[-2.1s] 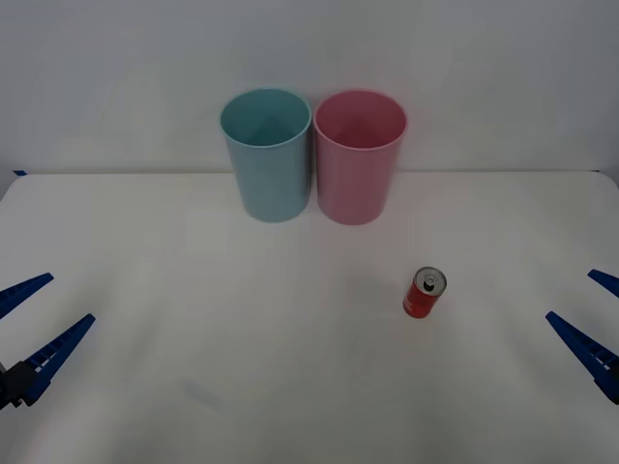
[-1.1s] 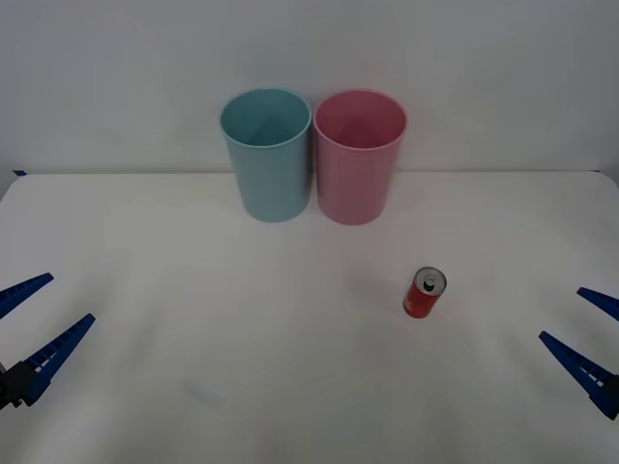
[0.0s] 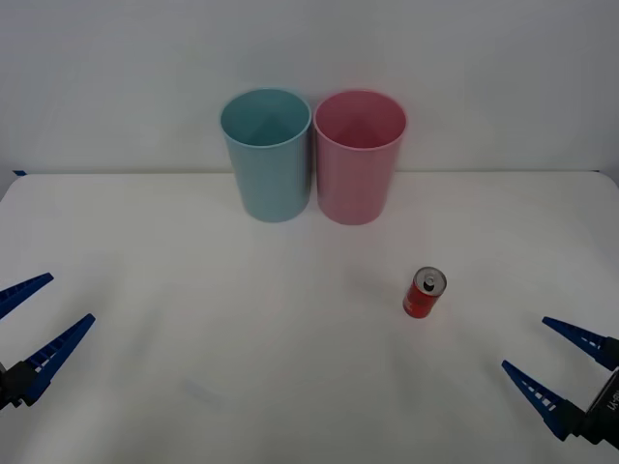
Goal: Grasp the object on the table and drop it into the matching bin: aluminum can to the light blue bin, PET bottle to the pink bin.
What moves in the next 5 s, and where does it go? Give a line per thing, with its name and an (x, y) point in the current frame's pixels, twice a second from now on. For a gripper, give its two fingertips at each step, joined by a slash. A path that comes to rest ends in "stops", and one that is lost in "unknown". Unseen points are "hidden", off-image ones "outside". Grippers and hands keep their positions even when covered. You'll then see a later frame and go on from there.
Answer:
red aluminum soda can: (425, 293) (425, 293) (425, 293) (425, 293) (425, 293) (425, 293) (425, 293) (423, 293) (418, 294) (417, 289) (423, 274)
right gripper: (504, 363)/(545, 320) (465, 358)/(507, 318) (438, 351)/(482, 314) (417, 342)/(462, 307) (405, 328)/(449, 295) (396, 313)/(440, 280) (388, 301)/(433, 270) (385, 295)/(427, 269) (397, 288)/(417, 275) (399, 283)/(415, 272) (404, 268)/(419, 258)

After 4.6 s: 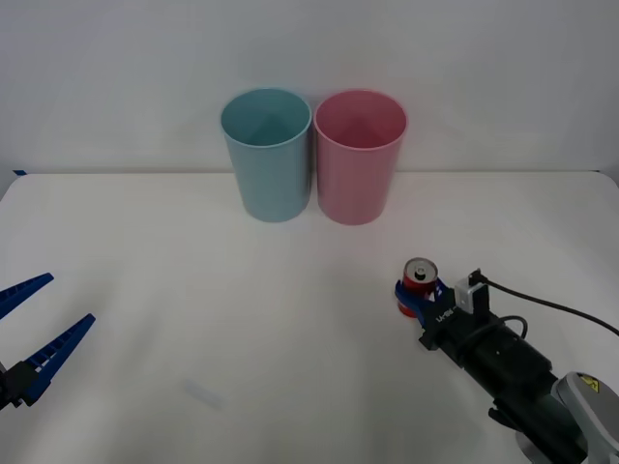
red aluminum soda can: (417, 287) (424, 271) (415, 239) (398, 199) (373, 150) (342, 108) (306, 84) (285, 70) (271, 60) (262, 54) hidden
right gripper: (399, 281)/(415, 271) (405, 264)/(420, 254) (394, 233)/(410, 224) (376, 193)/(392, 185) (351, 146)/(369, 137) (320, 105)/(339, 95) (284, 79)/(304, 70) (263, 65)/(283, 57) (249, 55)/(269, 47) (240, 48)/(261, 41) (227, 51)/(277, 33)

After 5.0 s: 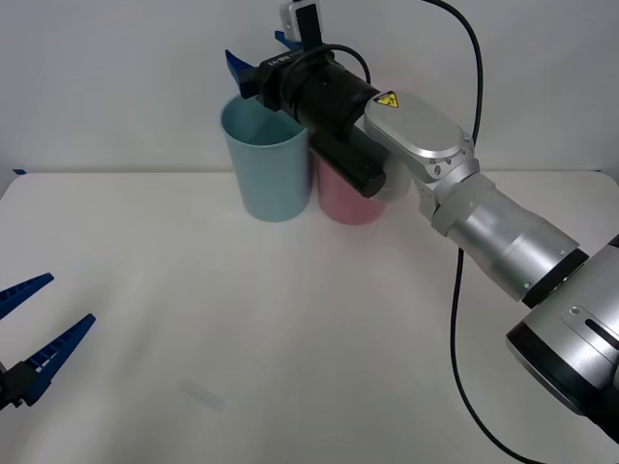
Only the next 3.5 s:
right gripper: (227, 51)/(277, 33) (220, 55)/(283, 31) (248, 95)/(307, 62) (278, 138)/(332, 96) (332, 189)/(379, 139) (391, 242)/(431, 186) (452, 292)/(488, 231) (497, 324)/(535, 263)

